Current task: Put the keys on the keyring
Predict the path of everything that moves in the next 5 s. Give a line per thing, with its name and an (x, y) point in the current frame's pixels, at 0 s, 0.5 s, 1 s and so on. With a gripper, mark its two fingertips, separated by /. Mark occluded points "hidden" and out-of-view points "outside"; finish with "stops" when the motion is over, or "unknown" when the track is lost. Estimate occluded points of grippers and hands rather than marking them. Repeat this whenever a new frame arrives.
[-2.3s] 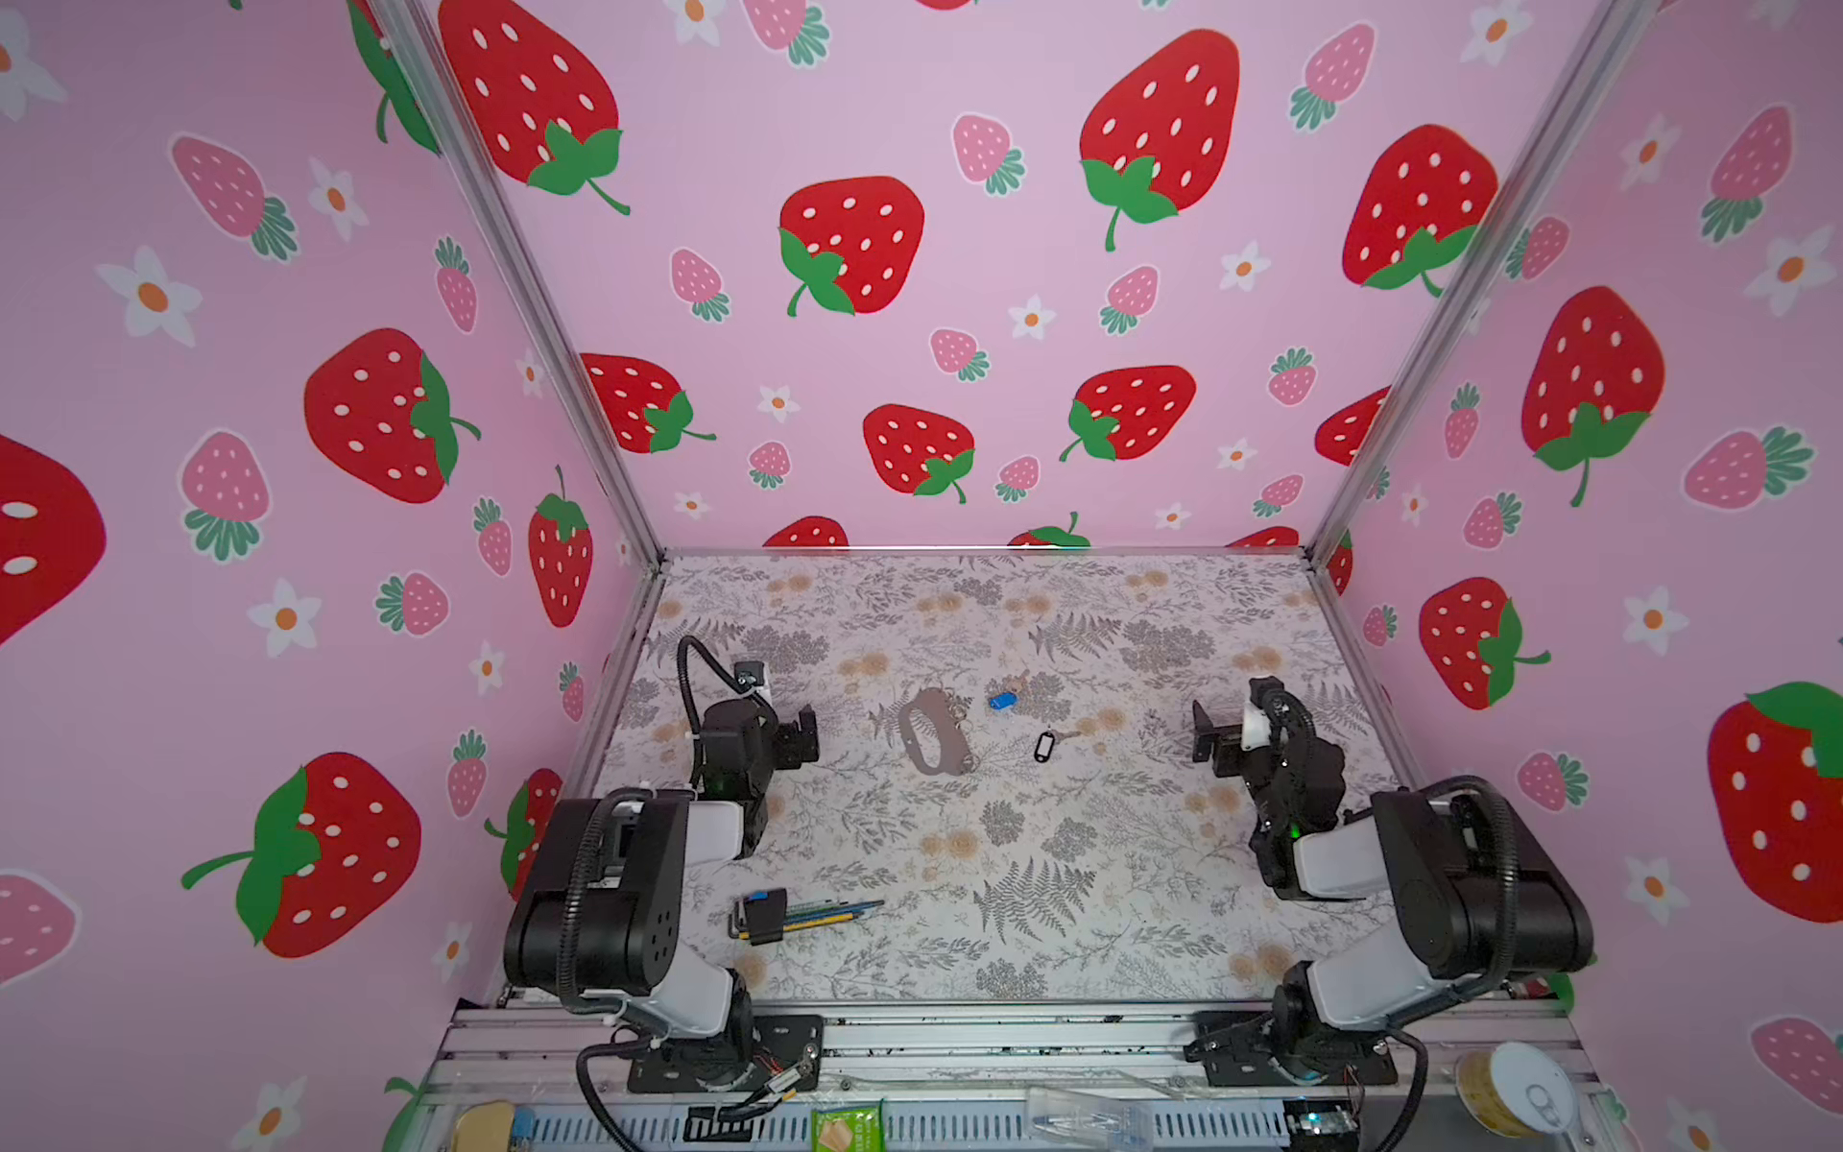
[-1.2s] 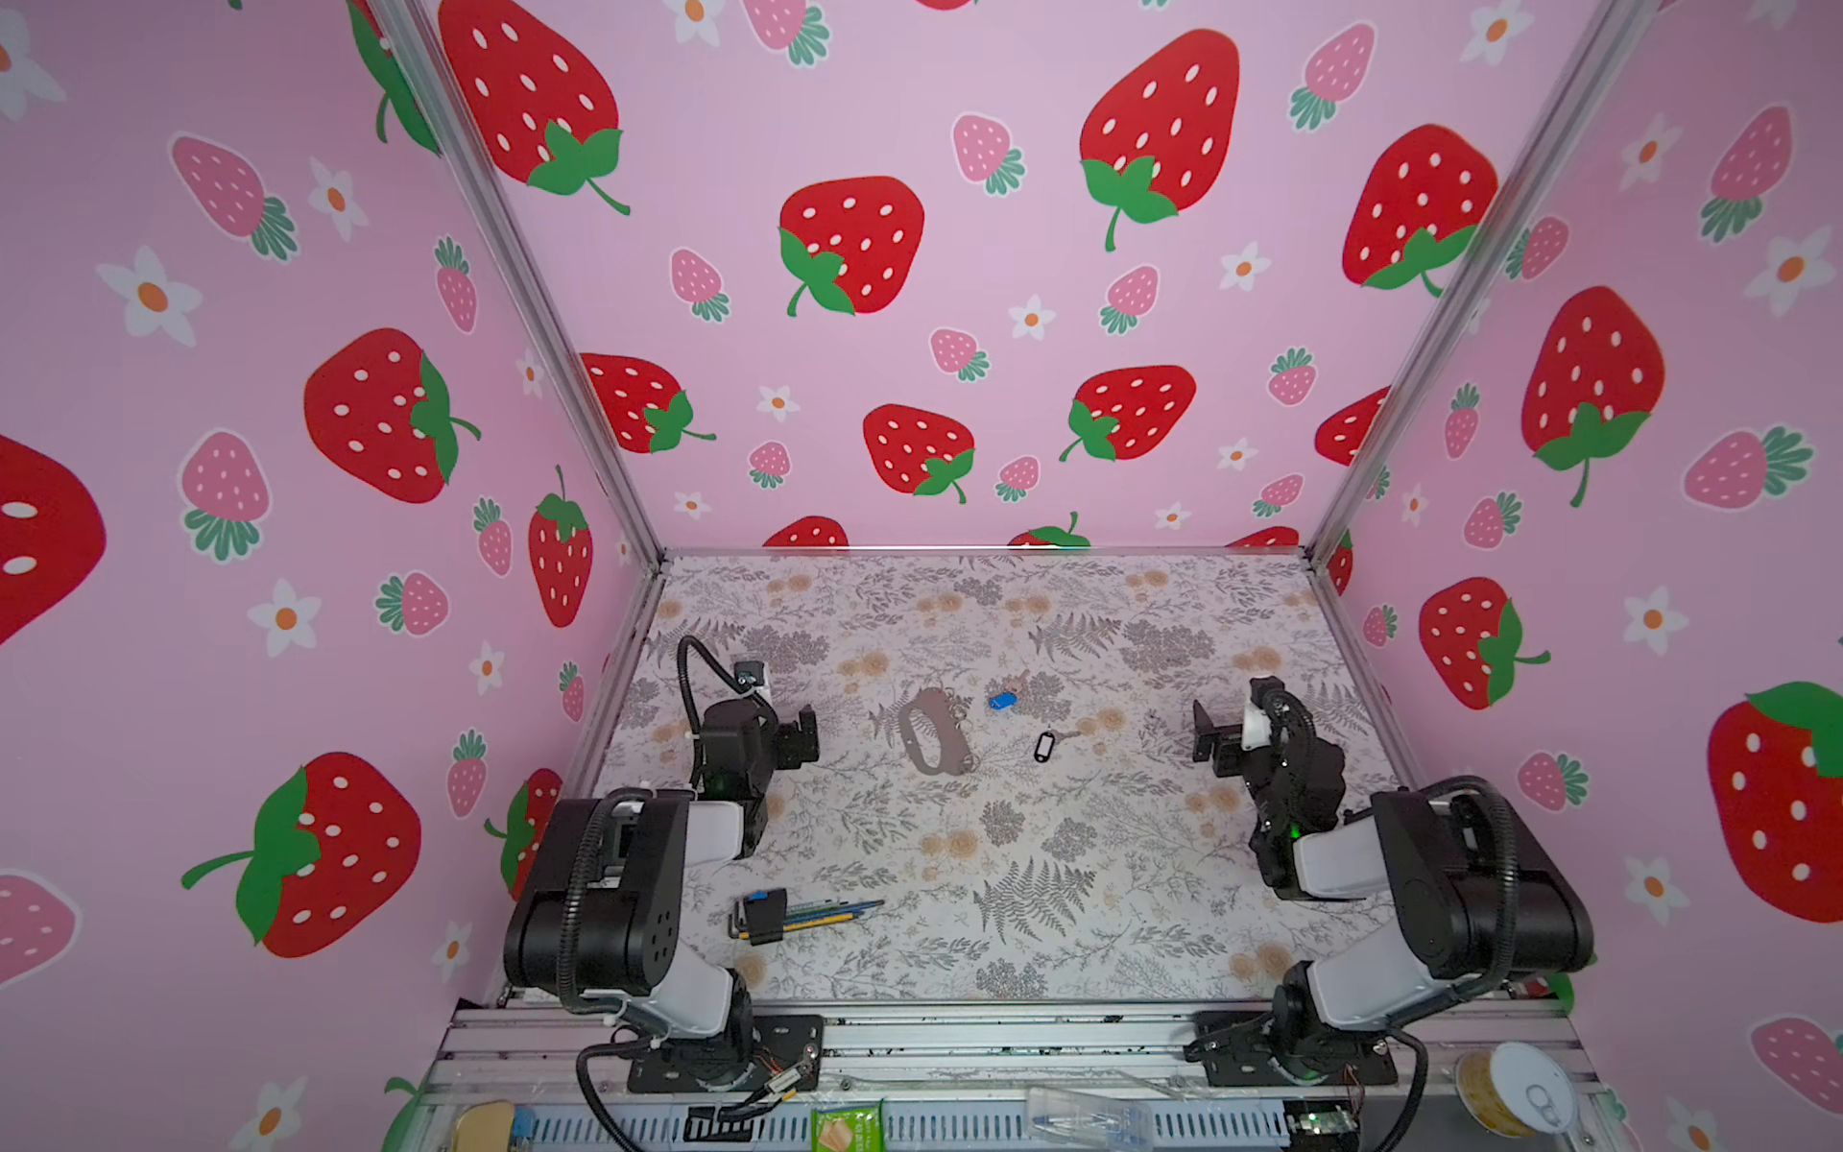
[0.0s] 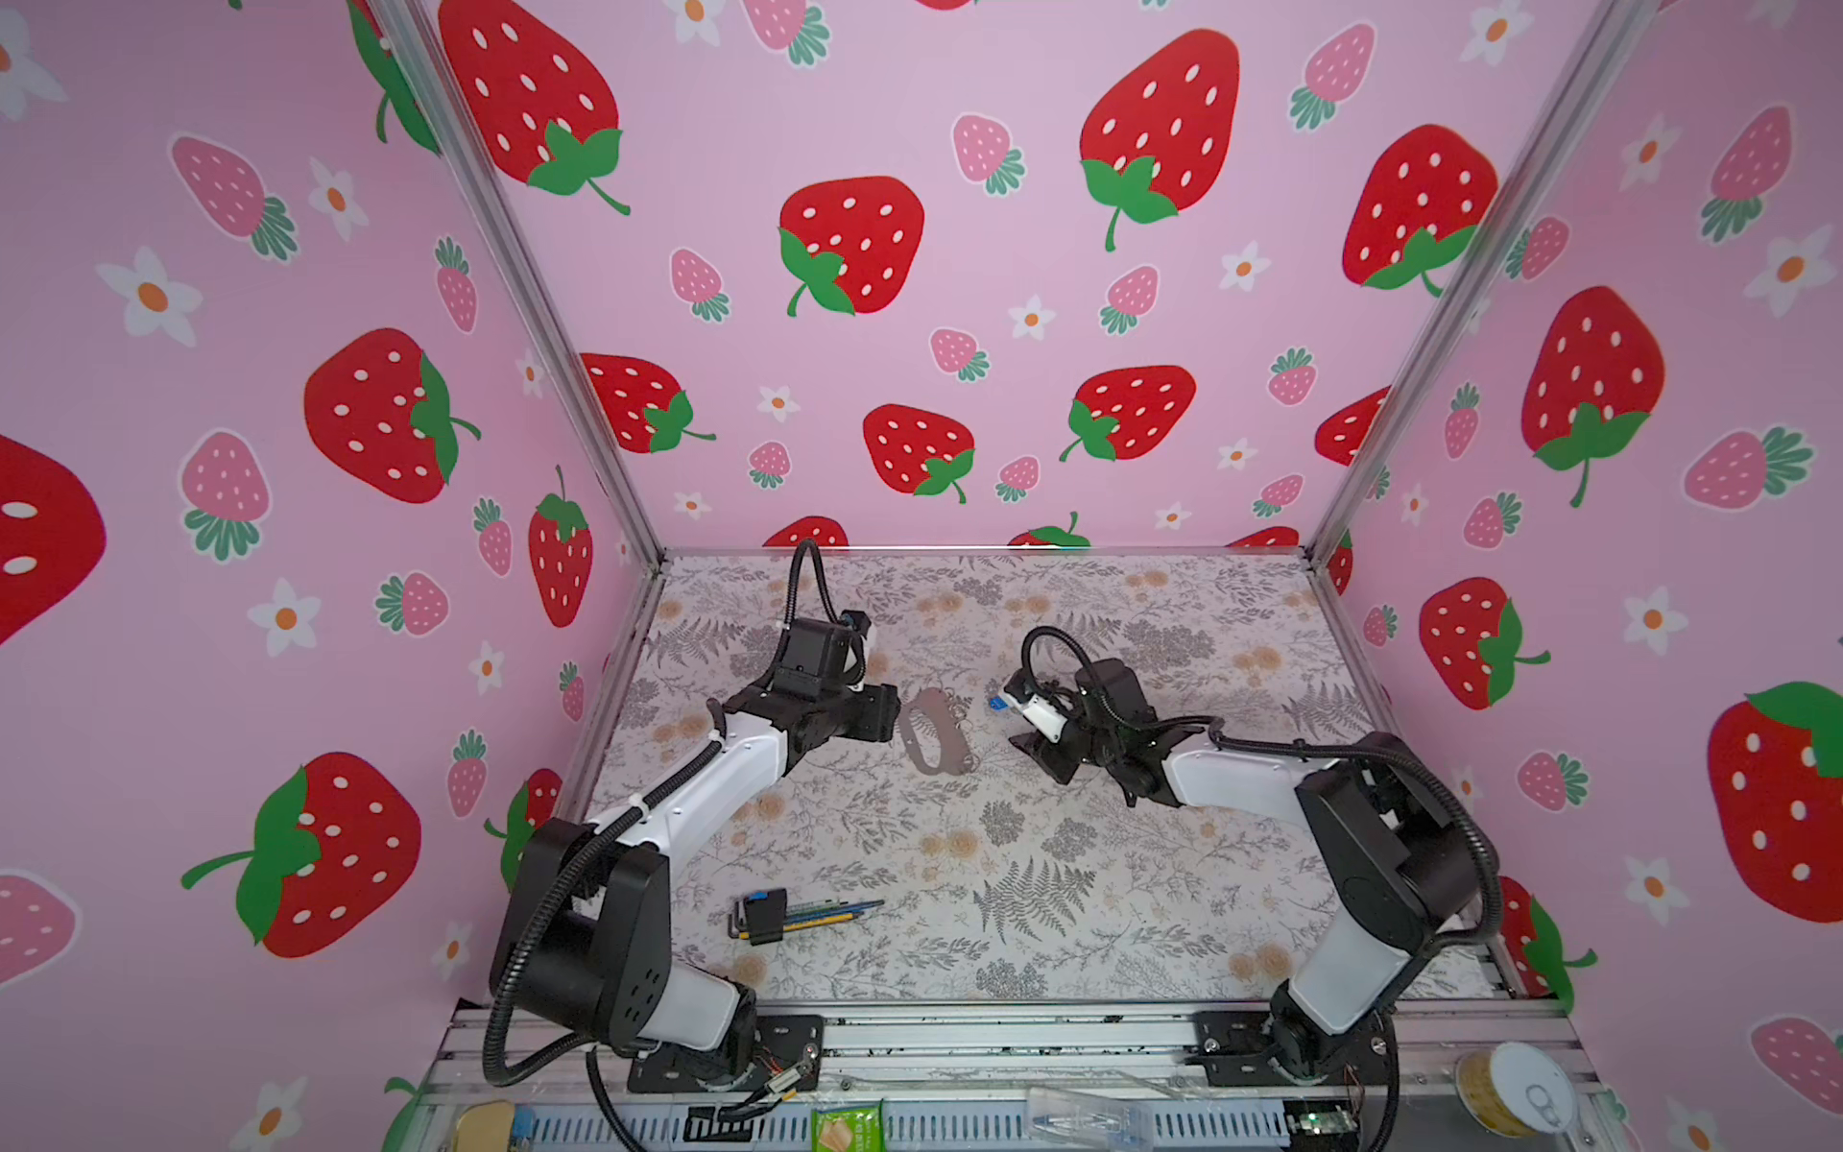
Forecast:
robot's right gripper: (1013, 731)/(1029, 712) (992, 748)/(1000, 734) (971, 763)/(976, 749) (971, 769)/(977, 754) (968, 770)/(974, 754) (966, 767)/(971, 755) (972, 784)/(978, 772) (974, 776)/(981, 762) (965, 770)/(971, 756) stops

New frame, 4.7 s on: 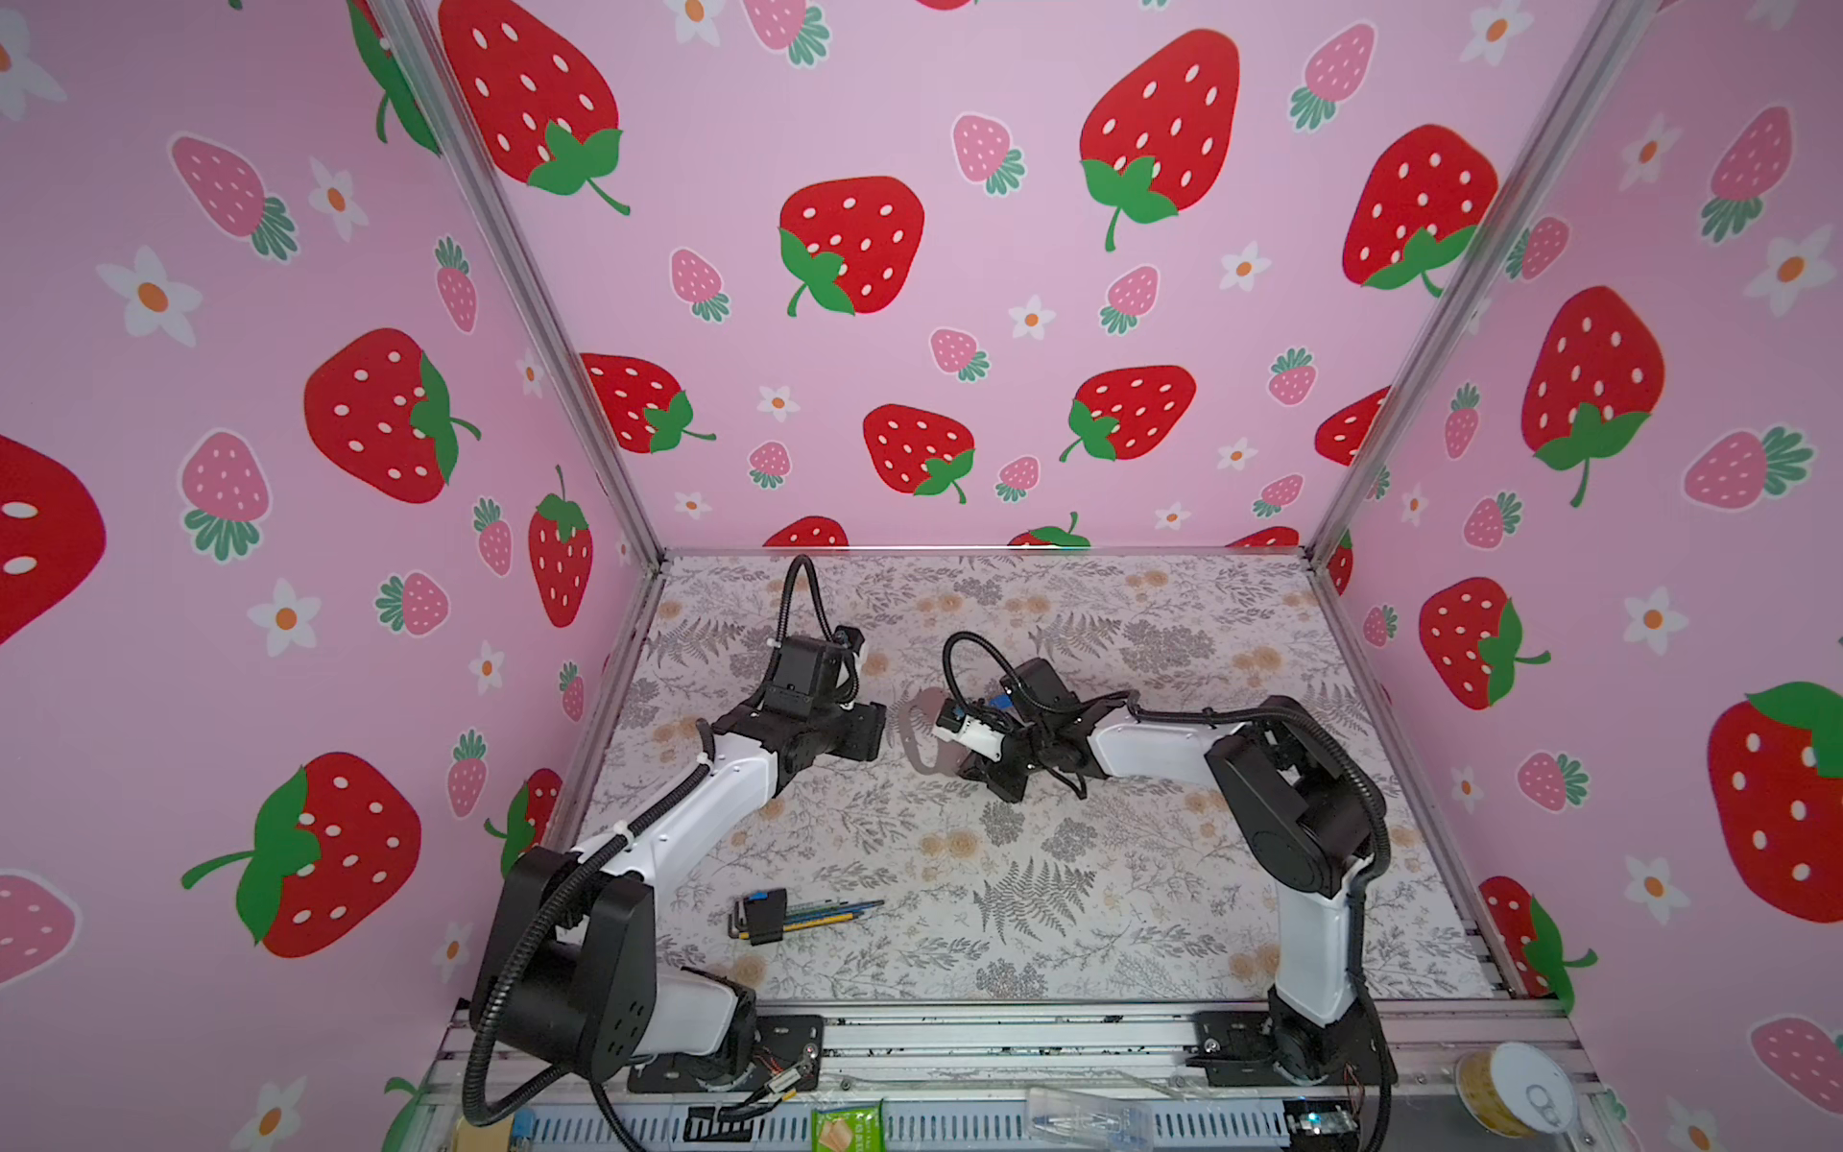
grey metal keyring plate: (930, 732) (927, 732) (927, 734) (929, 747) (943, 767) (965, 792) (976, 798) stops
robot's left gripper: (839, 707)/(883, 717) (839, 708)/(884, 718) (839, 709)/(883, 719) (871, 733)/(903, 755) (920, 754)/(931, 776) (946, 767)/(954, 790) (961, 768)/(966, 784) (966, 766)/(970, 781) (969, 768)/(973, 781) (973, 776)/(974, 779) (978, 781)/(978, 782)
robot's right gripper: (960, 768)/(961, 765) (963, 775)/(964, 771) (962, 774)/(962, 773) (973, 757)/(973, 757) (985, 767)/(985, 767) (983, 773)/(983, 773) (984, 775)/(984, 775) stops

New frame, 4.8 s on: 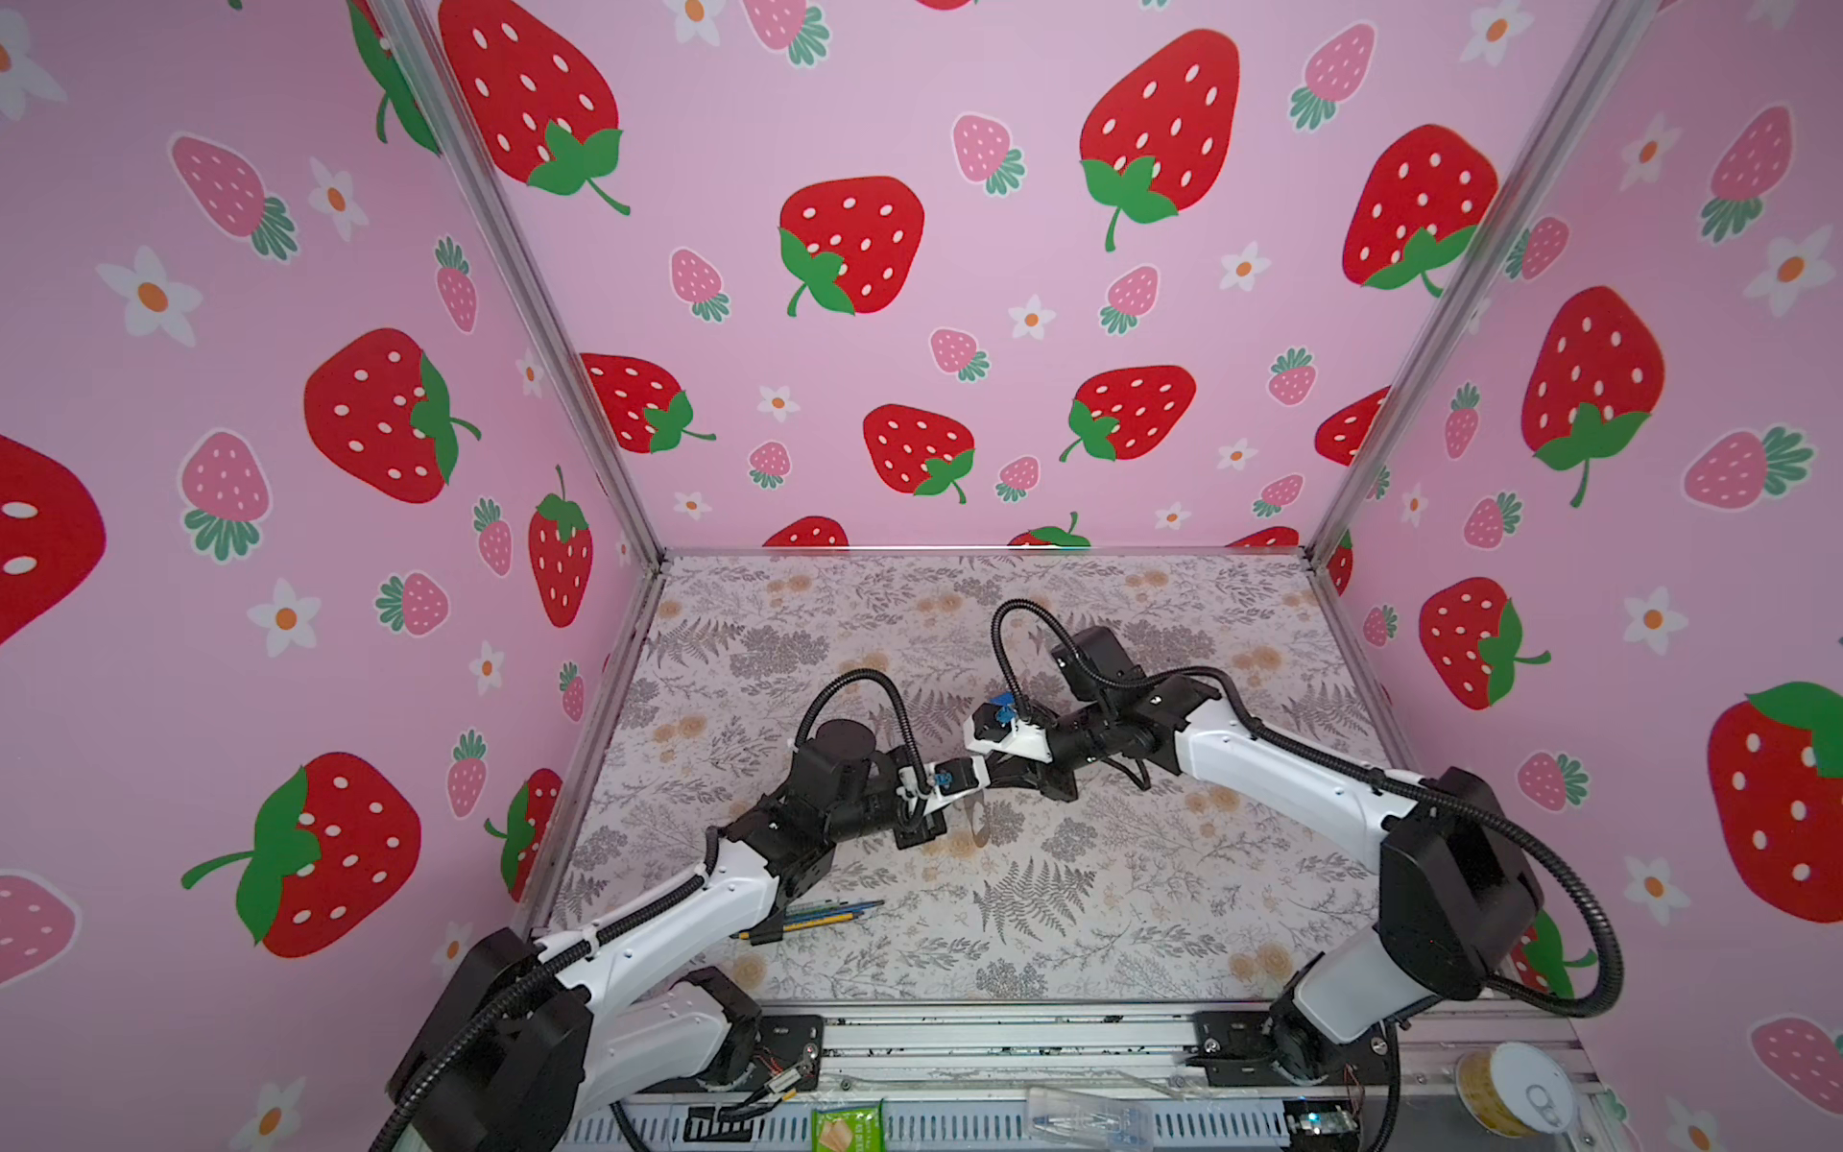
grey metal keyring plate: (976, 804) (999, 806) (997, 802) (998, 801) (999, 801) (999, 801) (999, 801) (1002, 799) (1022, 787) (1078, 763) (1137, 739)
robot's left gripper: (974, 777)/(974, 779) (978, 774)/(979, 775) (985, 766)/(985, 766) (994, 755)/(994, 755) (998, 757)/(999, 757) (1000, 761)/(1000, 761) (1001, 760)/(1001, 761) (997, 753)/(1001, 771) (971, 724)/(981, 746) (980, 668)/(995, 681) (1028, 690)/(1043, 692)
robot's right gripper: (983, 778)/(983, 767) (1024, 767)/(1026, 752) (1017, 765)/(1018, 755) (1015, 769)/(1016, 755) (1013, 767)/(1015, 752) (1013, 764)/(1014, 749) (1012, 760)/(1013, 755) (1015, 762)/(1015, 761) (1030, 744)/(1030, 744) (1097, 709)/(1097, 709) (1163, 693)/(1163, 693)

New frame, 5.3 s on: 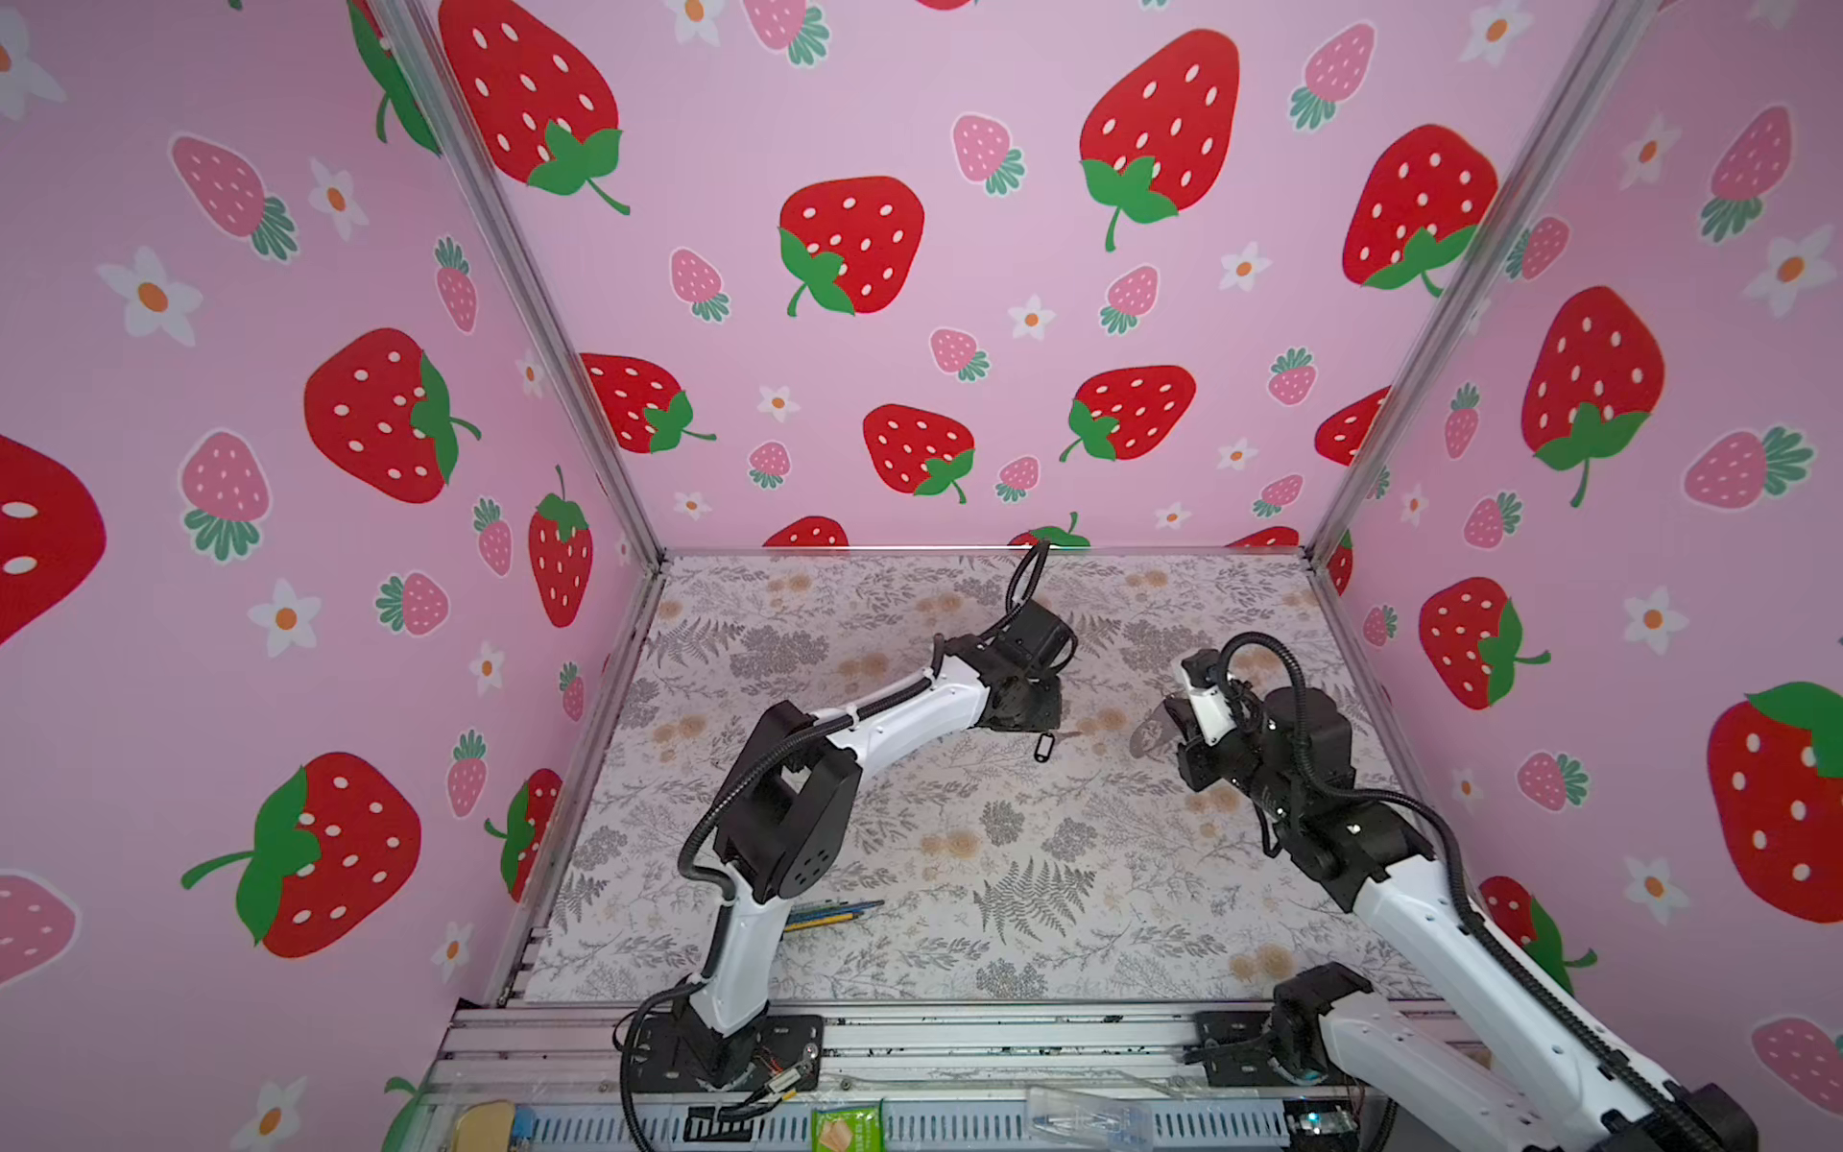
grey metal keyring plate: (1152, 734) (1133, 739) (1131, 750) (1129, 757) stops
robot's right gripper: (1168, 702)/(1169, 702) (1163, 709)/(1163, 708) (1164, 716)/(1164, 716) (1160, 728)/(1160, 728) stops

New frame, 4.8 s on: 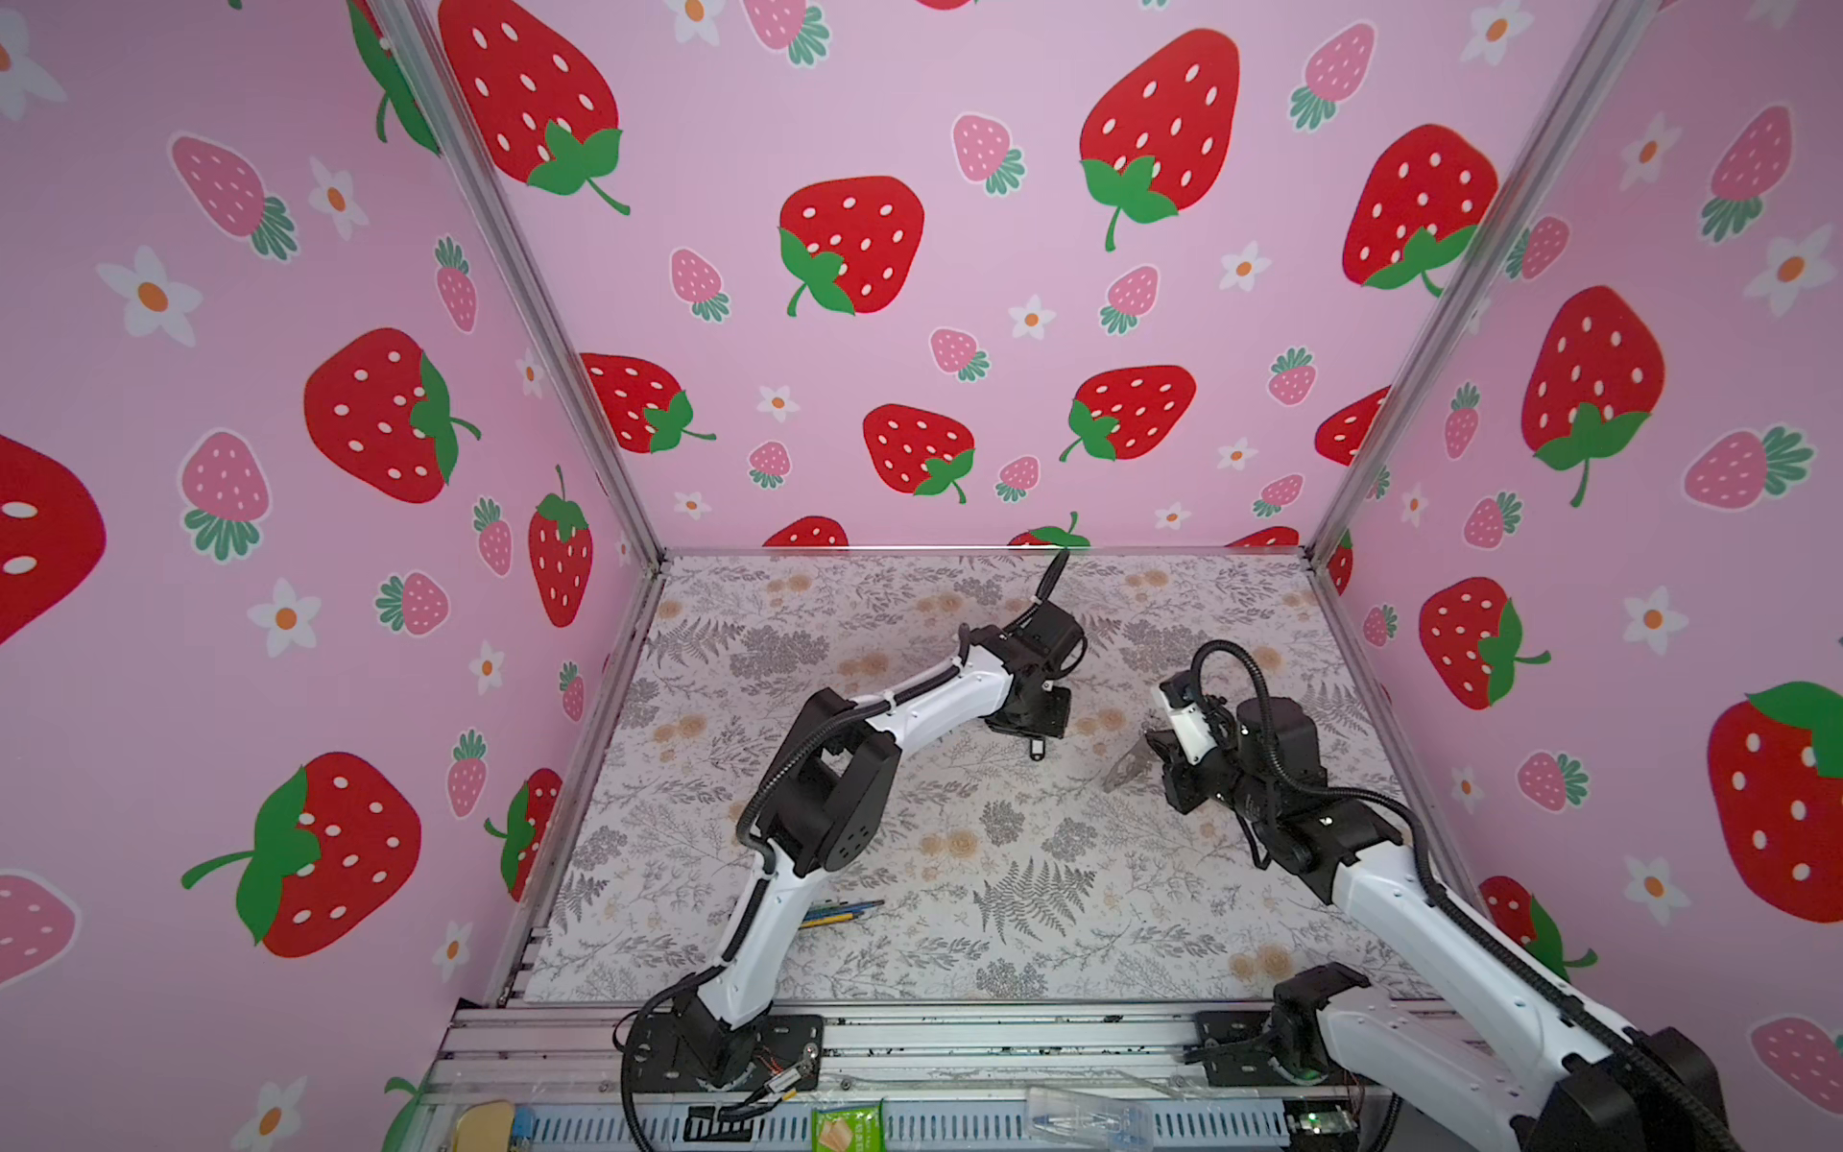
key with black tag: (1037, 746) (1031, 729) (1042, 747) (1033, 764) (998, 787) (985, 805) (997, 803) stops
robot's left gripper: (1047, 720)/(1047, 720) (1047, 708)/(1048, 708) (1042, 750)/(1042, 750) (1042, 750)/(1042, 750) (987, 768)/(987, 769) (996, 789)/(996, 789) (1009, 784)/(1009, 784) (1002, 769)/(1009, 784) stops
robot's right gripper: (1150, 734)/(1150, 734) (1147, 735)/(1147, 735) (1122, 744)/(1122, 744) stops

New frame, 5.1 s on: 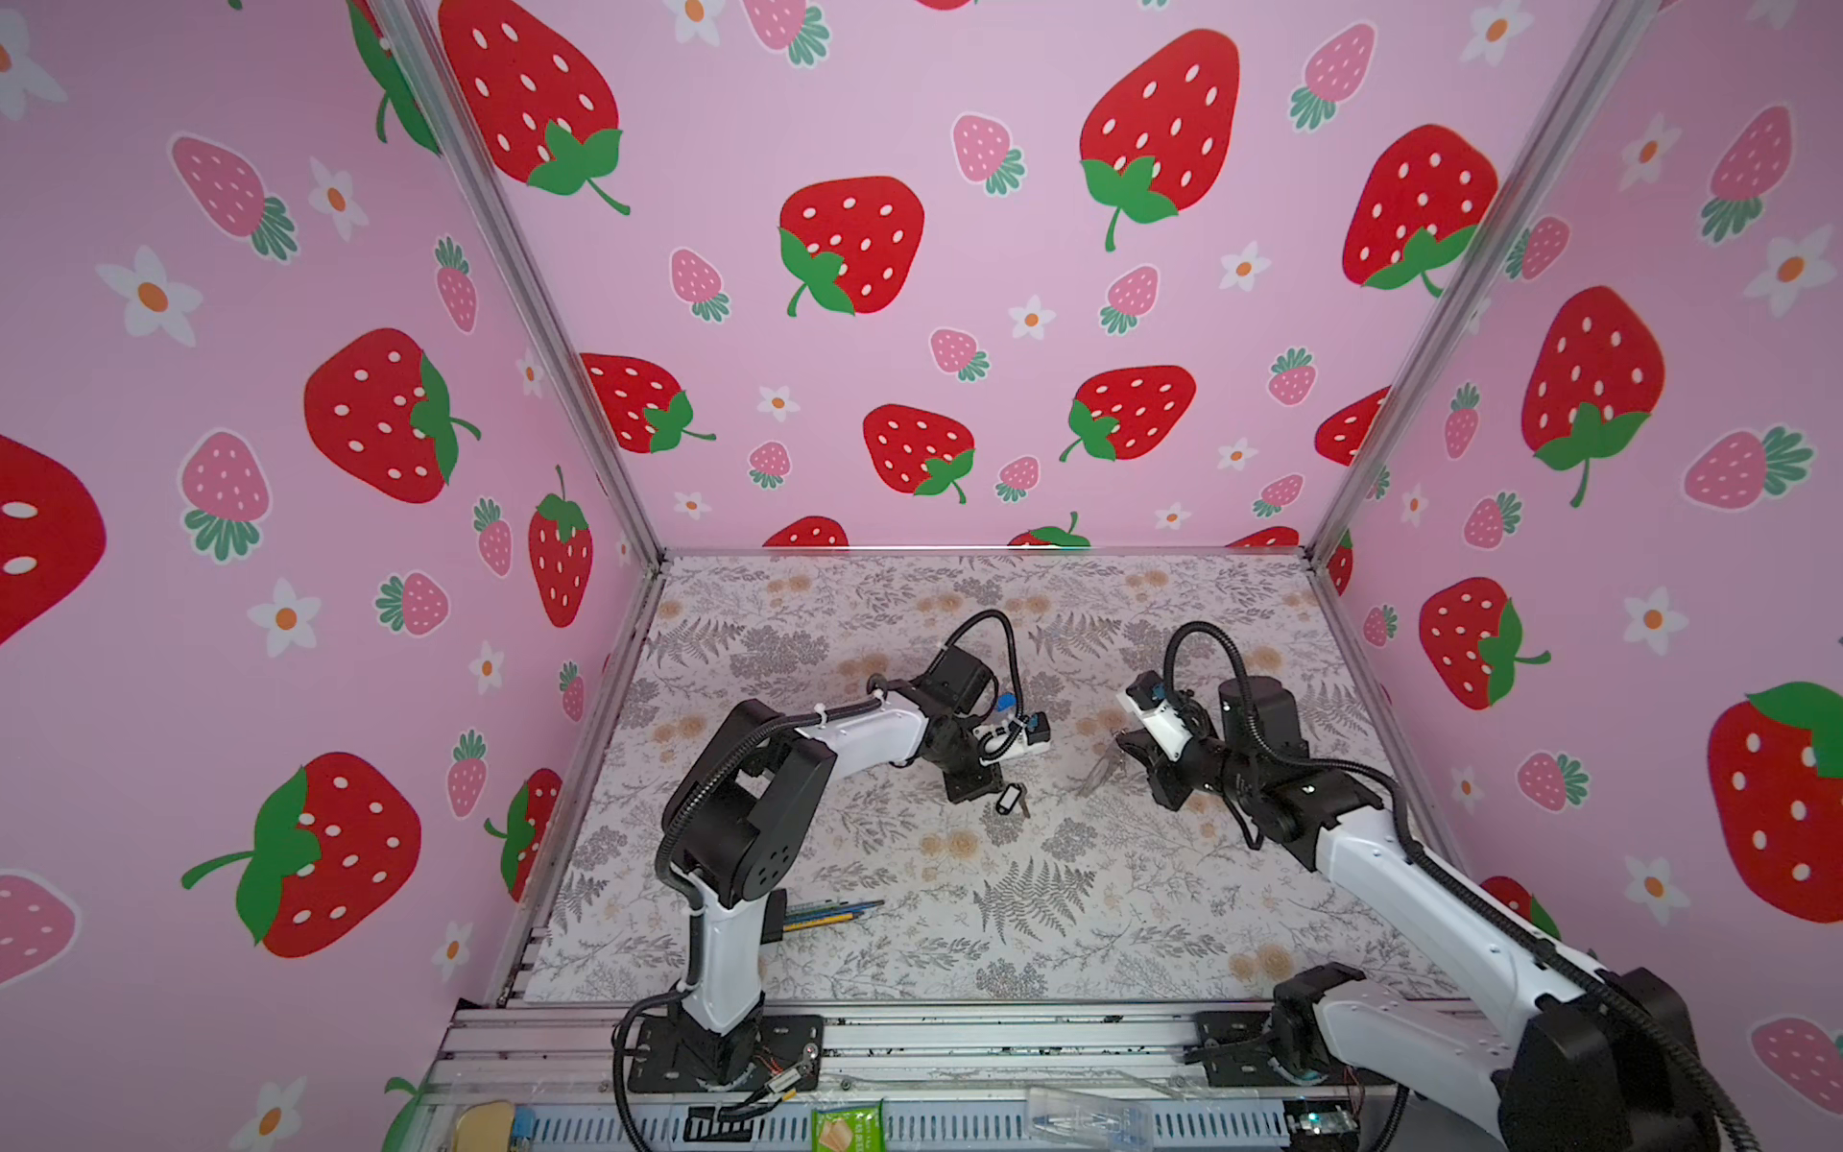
robot's right gripper: (1121, 737)/(1121, 737) (1120, 738)/(1121, 738) (1119, 738)/(1119, 738) (1118, 737)/(1118, 737) (1117, 737)/(1117, 737) (1117, 737)/(1117, 736) (1117, 737)/(1117, 736) (1115, 737)/(1116, 736) (1115, 736)/(1116, 736) (1096, 746)/(1096, 746) (1081, 740)/(1081, 740)

